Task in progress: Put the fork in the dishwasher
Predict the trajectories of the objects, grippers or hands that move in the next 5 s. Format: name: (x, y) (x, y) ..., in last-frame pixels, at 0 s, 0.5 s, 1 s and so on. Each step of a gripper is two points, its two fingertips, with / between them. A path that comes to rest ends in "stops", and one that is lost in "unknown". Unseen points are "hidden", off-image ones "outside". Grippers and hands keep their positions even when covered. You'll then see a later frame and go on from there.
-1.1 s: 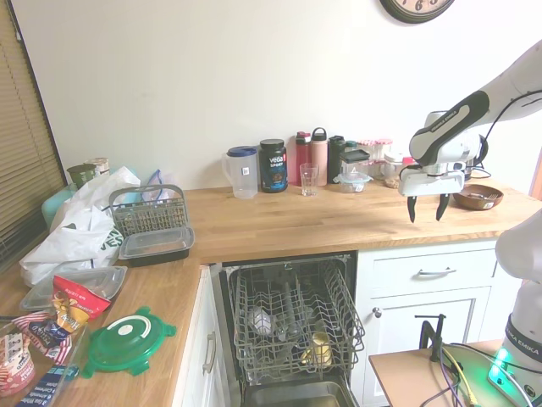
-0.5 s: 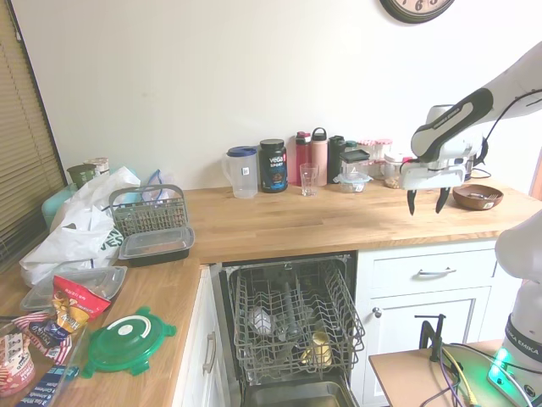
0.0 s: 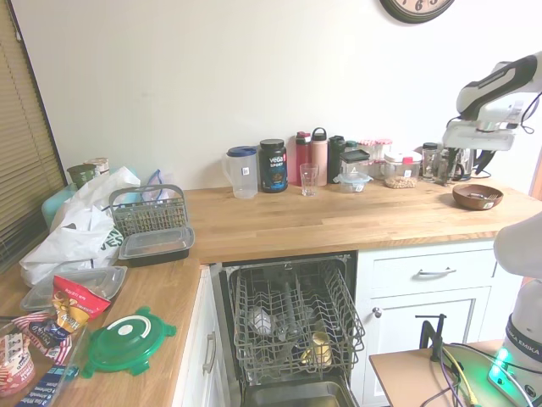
metal fork: (483, 197) (483, 197) (483, 197) (483, 197) (483, 197) (483, 196) (484, 185) (468, 169) (426, 202) (388, 256) (350, 289)
gripper: (478, 172)/(453, 170) (491, 173)/(468, 169) (490, 188)/(467, 185) (486, 196)/(466, 193) (480, 198)/(470, 197) (477, 198)/(475, 198) (481, 189)/(480, 189) (465, 163)/(464, 163) (408, 192)/(408, 192) (382, 244)/(381, 245) (347, 280)/(346, 280)

